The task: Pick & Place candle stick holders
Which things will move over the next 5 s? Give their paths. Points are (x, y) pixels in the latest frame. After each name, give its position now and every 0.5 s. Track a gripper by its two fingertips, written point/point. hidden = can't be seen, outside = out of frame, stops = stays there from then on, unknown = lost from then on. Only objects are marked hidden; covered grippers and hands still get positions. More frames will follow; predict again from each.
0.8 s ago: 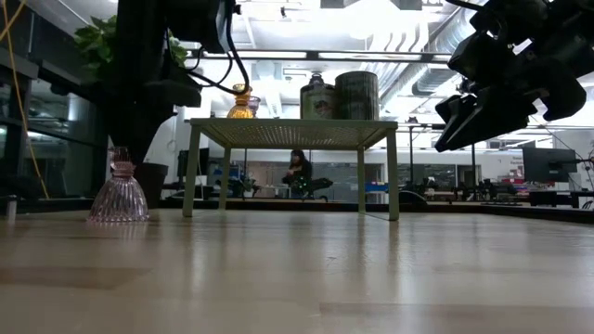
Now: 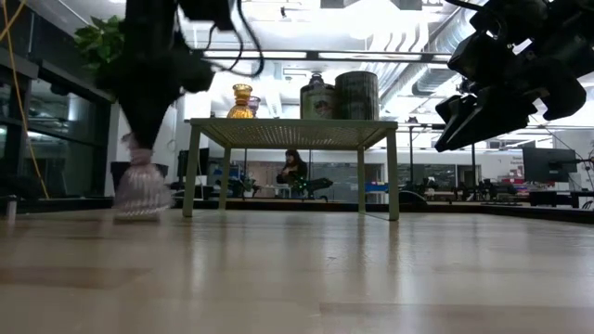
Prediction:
pink ribbed glass candlestick holder: (142, 181) (221, 106) (271, 46) (284, 68) (278, 85) (275, 85) (274, 86) (272, 88) (268, 92) (261, 100) (259, 101)
robot's left gripper: (144, 152)/(145, 152) (209, 78)/(210, 77) (254, 17)/(255, 15) (272, 40)/(273, 39) (270, 61)/(271, 61) (271, 61)/(271, 61) (270, 61)/(271, 61) (268, 66)/(268, 66) (266, 71)/(266, 71) (260, 82)/(259, 82) (259, 84)/(259, 84)

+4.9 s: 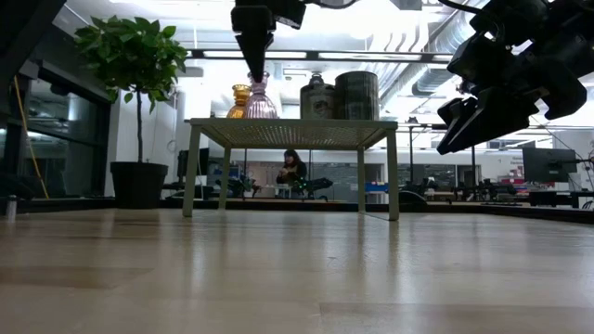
robot's left gripper: (259, 83)/(259, 83) (259, 84)/(259, 84) (263, 83)/(263, 83) (267, 82)/(267, 83) (266, 81)/(267, 83) (257, 58)/(259, 59) (237, 26)/(237, 22) (176, 77)/(170, 66) (153, 99)/(144, 88) (155, 94)/(146, 83) (156, 87)/(146, 78)
robot's right gripper: (448, 150)/(438, 152) (448, 150)/(438, 152) (448, 150)/(438, 152) (450, 152)/(440, 154) (452, 154)/(442, 156) (452, 154)/(442, 156) (436, 148)/(430, 150) (446, 117)/(439, 124) (436, 100)/(431, 107) (444, 80)/(438, 89) (465, 52)/(456, 62)

